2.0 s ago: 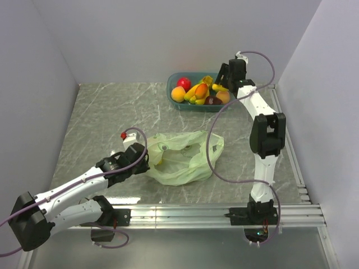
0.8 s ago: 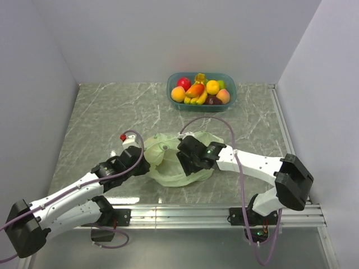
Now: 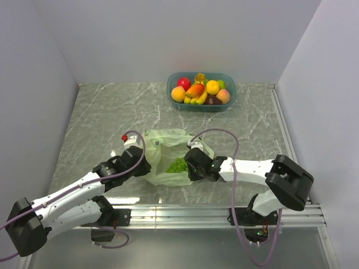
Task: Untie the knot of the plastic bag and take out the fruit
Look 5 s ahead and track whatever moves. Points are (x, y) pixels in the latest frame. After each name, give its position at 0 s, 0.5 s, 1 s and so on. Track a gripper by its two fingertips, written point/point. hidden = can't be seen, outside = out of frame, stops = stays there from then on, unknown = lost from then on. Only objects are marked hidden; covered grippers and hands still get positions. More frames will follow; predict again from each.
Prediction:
light green plastic bag: (174, 157) (172, 157) (171, 156) (171, 157) (169, 157) (169, 156) (169, 155) (168, 151) (169, 153) (172, 150) (174, 150)
bunch of green grapes: (178, 165) (177, 164) (176, 163) (176, 163) (176, 163) (176, 163) (176, 161) (174, 151) (165, 134) (190, 93) (206, 94)
robot's right gripper: (189, 176)/(191, 175) (176, 159)/(187, 154) (172, 164)/(182, 156) (174, 160)/(174, 160) (171, 147)/(172, 146) (172, 160)/(182, 158) (173, 163)/(180, 164) (178, 156)/(178, 156) (167, 136)/(167, 136) (190, 91)/(190, 91) (201, 83)/(215, 84)

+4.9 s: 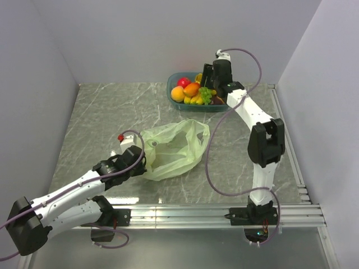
light green plastic bag: (174, 150) (171, 150) (164, 152) (164, 145) (160, 143) (156, 147) (156, 147) (166, 146) (170, 149) (169, 152) (169, 153)
oblong yellow mango: hidden (146, 156) (143, 154) hidden hidden hidden hidden hidden (156, 149) (161, 152) (165, 157)
robot's left gripper: (144, 166)/(144, 166) (138, 163)/(138, 163) (132, 161)/(132, 161) (134, 156)/(134, 156) (137, 156)/(137, 156) (134, 165)/(134, 165) (133, 165)/(133, 165) (133, 144)/(133, 144) (140, 158)/(140, 158) (138, 170)/(138, 170) (141, 168)/(141, 168)
robot's right gripper: (202, 81)/(214, 82) (178, 99)/(191, 96) (156, 155)/(163, 149) (141, 155)/(152, 149) (133, 157)/(143, 151) (131, 170)/(138, 162) (141, 165)/(141, 165) (151, 157)/(160, 153) (158, 157)/(170, 153) (156, 154)/(170, 149) (157, 153)/(171, 143)

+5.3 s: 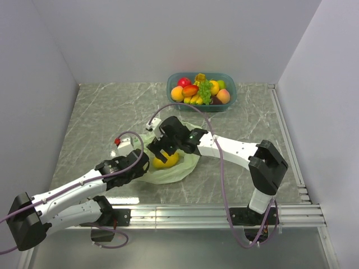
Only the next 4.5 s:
light green plastic bag: (169, 152) (168, 153) (168, 153) (167, 153) (168, 150) (167, 148) (161, 148) (131, 137) (120, 130) (117, 130)
oblong yellow mango: (166, 160) (165, 159) (165, 157) (170, 135) (205, 91) (224, 95) stops
robot's left gripper: (141, 168)/(141, 168) (141, 169)/(141, 169) (140, 169)/(140, 169) (138, 167)/(138, 167) (137, 164)/(137, 164) (138, 161)/(138, 161) (125, 158)/(125, 158) (90, 143)/(95, 139) (73, 148)/(90, 132) (46, 154)/(68, 141)
robot's right gripper: (157, 157)/(167, 143) (163, 168)/(169, 153) (162, 166)/(168, 155) (163, 149)/(170, 136) (214, 78)/(228, 79) (217, 91)/(228, 95) (219, 84)/(234, 90) (244, 83)/(264, 89) (275, 120)/(298, 125) (277, 137)/(301, 141)

